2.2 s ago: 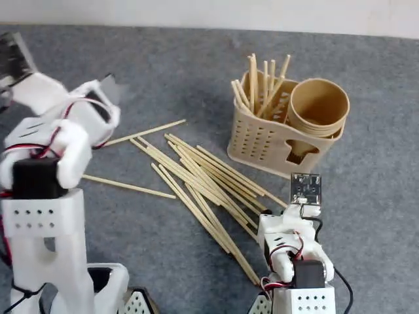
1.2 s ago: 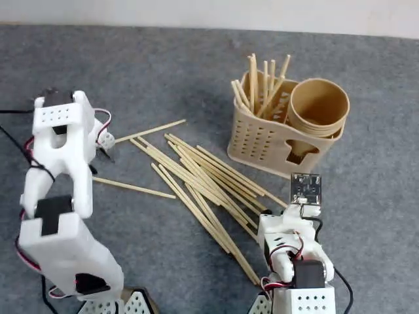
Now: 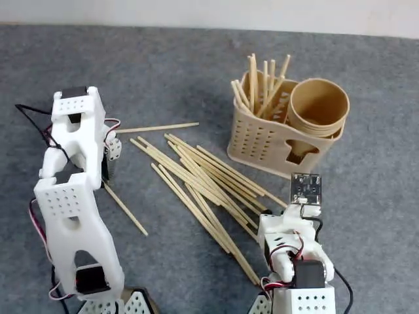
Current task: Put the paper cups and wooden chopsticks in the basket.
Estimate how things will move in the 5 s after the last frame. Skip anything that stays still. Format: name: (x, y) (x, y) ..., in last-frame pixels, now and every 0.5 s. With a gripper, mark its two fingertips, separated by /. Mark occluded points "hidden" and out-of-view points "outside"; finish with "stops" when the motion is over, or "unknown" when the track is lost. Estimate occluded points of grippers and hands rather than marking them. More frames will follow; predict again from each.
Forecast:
wooden chopstick: (110, 191) (107, 162) (136, 148) (168, 90) (225, 49) (278, 44) (276, 85) (272, 103) stops
left gripper: (101, 185)/(107, 181) (96, 150)/(101, 147) (126, 133)/(132, 131) (160, 78)/(167, 77) (220, 40)/(228, 40) (276, 38)/(284, 38) (266, 54)/(285, 60) (205, 47)/(226, 50) (119, 76)/(139, 82) (97, 109)/(112, 119) (114, 121)/(126, 131)

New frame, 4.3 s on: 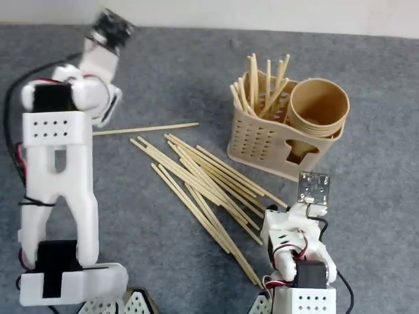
wooden chopstick: (144, 129) (144, 129) (144, 129) (143, 127) (139, 120) (135, 107) (133, 78) (153, 54) (231, 56) (279, 54) (285, 41)
left gripper: (90, 105)/(106, 114) (107, 116)/(121, 126) (124, 125)/(134, 136) (134, 124)/(140, 133) (133, 118)/(138, 124) (134, 103)/(139, 108) (134, 66)/(139, 69) (154, 36)/(161, 38) (228, 50)/(236, 52) (275, 52)/(284, 55) (285, 30)/(293, 32)

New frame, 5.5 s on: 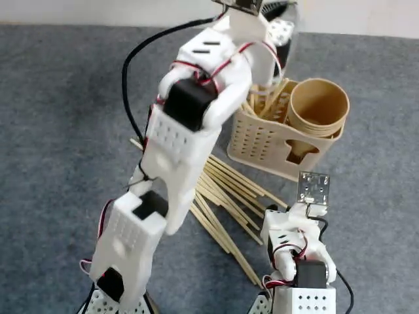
wooden chopstick: (282, 25) (274, 36) (272, 95) (273, 100) (275, 105) stops
left gripper: (287, 3)/(295, 4) (278, 3)/(286, 5) (271, 24)/(291, 28) (250, 30)/(265, 33) (230, 36)/(238, 39) (204, 92)/(215, 99) (183, 152)/(196, 161) (147, 164)/(161, 165) (151, 171)/(165, 171) (156, 179)/(170, 178) (161, 182)/(173, 181)

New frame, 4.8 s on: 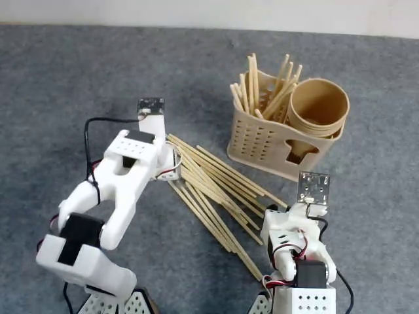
wooden chopstick: (192, 208) (186, 209) (186, 209) (173, 218) (153, 218) (158, 174) (186, 123) (223, 90) (260, 58) (260, 93) (259, 101)
left gripper: (158, 183)/(172, 182) (161, 182)/(172, 181) (157, 181)/(167, 180) (153, 184)/(162, 182) (150, 176)/(156, 176) (153, 132)/(159, 132) (181, 78)/(188, 78) (223, 49)/(231, 50) (265, 20)/(274, 22) (239, 46)/(254, 49) (170, 81)/(186, 84)

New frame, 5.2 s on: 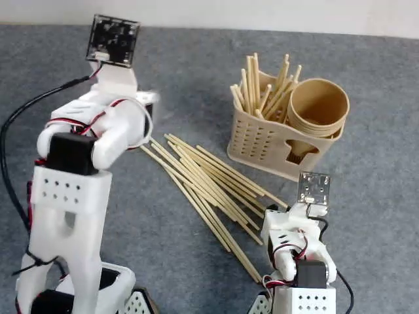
wooden chopstick: (173, 171) (173, 171) (173, 171) (171, 172) (160, 176) (147, 181) (138, 183) (147, 171) (158, 152) (197, 116) (230, 89)
left gripper: (143, 96)/(158, 98) (125, 138)/(140, 139) (129, 150)/(145, 149) (137, 153)/(148, 149) (135, 153)/(144, 149) (131, 153)/(138, 151) (129, 150)/(135, 149) (136, 133)/(143, 133) (147, 113)/(154, 112) (185, 81)/(192, 80) (222, 62)/(231, 62)

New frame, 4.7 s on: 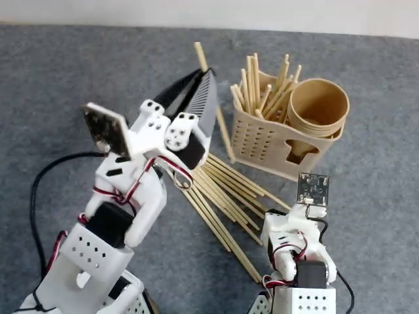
wooden chopstick: (215, 103) (240, 80) (258, 70) (254, 80) (252, 102) stops
left gripper: (203, 69)/(211, 69) (234, 57)/(244, 58) (258, 42)/(268, 44) (253, 43)/(267, 45) (230, 57)/(248, 64) (191, 82)/(209, 87) (144, 133)/(164, 137) (130, 167)/(148, 170) (129, 184)/(146, 187) (143, 178)/(159, 180) (154, 177)/(170, 178)
right gripper: (272, 211)/(278, 212) (272, 205)/(279, 207) (272, 217)/(279, 218) stops

